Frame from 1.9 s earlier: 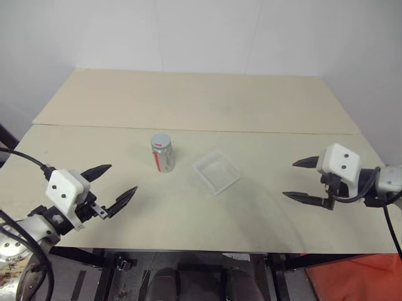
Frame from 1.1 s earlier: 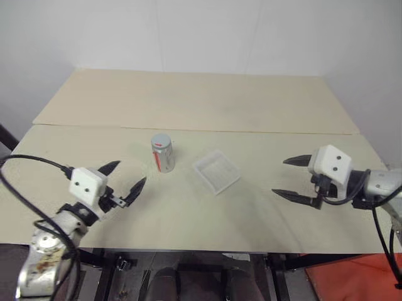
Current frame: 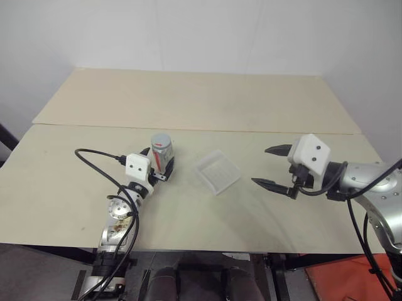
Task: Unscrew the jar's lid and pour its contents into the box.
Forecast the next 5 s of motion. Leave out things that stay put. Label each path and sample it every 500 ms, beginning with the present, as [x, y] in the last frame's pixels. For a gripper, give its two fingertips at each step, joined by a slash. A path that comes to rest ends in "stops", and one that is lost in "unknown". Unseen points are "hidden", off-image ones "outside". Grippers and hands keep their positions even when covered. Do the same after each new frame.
silver jar with red stripe: [163, 155] [163, 155] [164, 153] [178, 151] [185, 152] [185, 152] [187, 160] [193, 170] [192, 164] [187, 153] [186, 150]
gray lid with red arrow: [161, 141] [161, 141] [163, 139] [178, 139] [184, 140] [184, 140] [187, 149] [193, 159] [192, 153] [186, 141] [186, 138]
left gripper: [151, 147]/[174, 157] [154, 147]/[173, 152] [156, 145]/[173, 150] [171, 145]/[187, 155] [176, 146]/[192, 158] [176, 146]/[192, 158] [179, 154]/[196, 168] [186, 161]/[204, 177] [185, 156]/[205, 171] [178, 147]/[194, 161] [177, 144]/[192, 158]
right gripper: [264, 151]/[251, 179] [268, 151]/[252, 178] [253, 139]/[236, 166] [199, 127]/[178, 151] [192, 127]/[170, 147] [186, 129]/[170, 144] [181, 136]/[175, 159] [181, 147]/[189, 173] [195, 135]/[202, 170] [191, 116]/[173, 145] [193, 120]/[167, 141]

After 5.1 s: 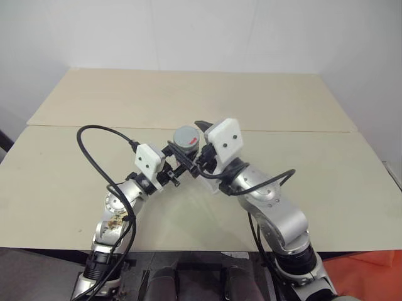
silver jar with red stripe: [187, 149] [188, 150] [187, 157] [186, 161] [188, 165] [193, 166] [193, 166] [192, 165] [190, 163] [191, 164] [193, 166]
gray lid with red arrow: [187, 137] [188, 138] [186, 146] [185, 151] [187, 154] [193, 155] [193, 155] [192, 153] [189, 153] [190, 154] [193, 155]
left gripper: [177, 144]/[192, 158] [179, 144]/[194, 159] [179, 151]/[194, 165] [179, 155]/[196, 170] [181, 158]/[199, 173] [185, 158]/[203, 175] [185, 157]/[203, 174] [184, 156]/[203, 172] [181, 156]/[201, 169] [183, 156]/[201, 170] [185, 157]/[202, 174]
right gripper: [194, 122]/[167, 141] [191, 125]/[170, 140] [185, 132]/[170, 152] [177, 139]/[174, 162] [175, 145]/[184, 170] [186, 139]/[190, 173] [182, 134]/[184, 169] [182, 130]/[180, 163] [197, 130]/[195, 162] [197, 130]/[193, 162] [183, 133]/[181, 169]

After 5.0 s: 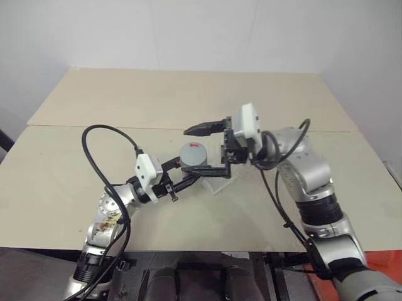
silver jar with red stripe: [193, 166] [193, 166] [192, 166] [191, 167] [192, 167] [193, 167] [193, 167] [192, 166] [188, 164] [185, 162] [188, 152]
gray lid with red arrow: [193, 155] [193, 155] [192, 155] [191, 156] [192, 158] [193, 158] [194, 158] [210, 166] [237, 180] [265, 194] [270, 198]
left gripper: [185, 157]/[202, 174] [185, 157]/[202, 174] [184, 157]/[202, 174] [183, 158]/[202, 172] [184, 159]/[204, 172] [185, 159]/[203, 174] [185, 159]/[203, 175] [183, 157]/[201, 174] [180, 155]/[198, 170] [177, 153]/[195, 167] [182, 144]/[196, 152]
right gripper: [183, 133]/[181, 169] [185, 134]/[183, 168] [191, 135]/[188, 168] [205, 131]/[200, 163] [212, 138]/[208, 170] [198, 140]/[194, 174] [191, 142]/[187, 170] [207, 153]/[202, 176] [236, 169]/[228, 187] [264, 185]/[254, 198] [269, 181]/[256, 196]

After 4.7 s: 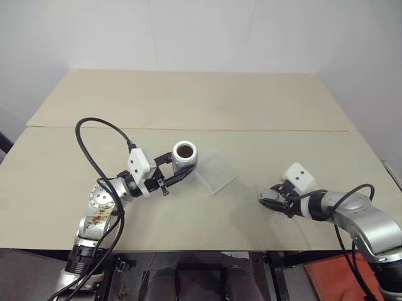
silver jar with red stripe: [185, 161] [190, 146] [195, 130] [209, 127] [213, 130] [204, 130] [210, 129] [224, 125] [199, 117] [163, 128] [155, 149]
left gripper: [177, 152]/[195, 166] [186, 140]/[198, 143] [196, 127]/[200, 120] [214, 128]/[219, 125] [215, 128]/[219, 123] [204, 127]/[209, 120] [213, 128]/[217, 124] [231, 127]/[235, 125] [200, 115]/[209, 116] [155, 122]/[172, 127] [147, 144]/[165, 147]
right gripper: [269, 188]/[258, 200] [268, 177]/[254, 193] [266, 165]/[250, 187] [267, 169]/[250, 191] [269, 172]/[252, 194] [269, 172]/[252, 193] [267, 171]/[250, 192] [265, 170]/[249, 192] [262, 173]/[246, 195] [257, 176]/[242, 197] [254, 173]/[239, 195]

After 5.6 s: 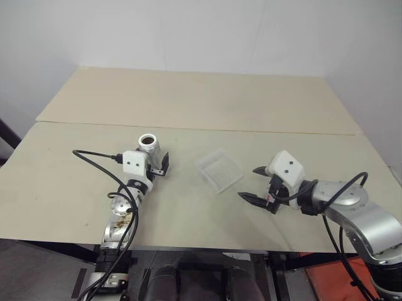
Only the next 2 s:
left gripper: [139, 147]/[168, 152] [135, 157]/[162, 162] [126, 171]/[152, 190] [119, 178]/[142, 203] [121, 183]/[142, 208]
right gripper: [252, 171]/[238, 193] [250, 173]/[236, 196] [263, 175]/[256, 204] [280, 180]/[276, 212] [290, 184]/[287, 216]

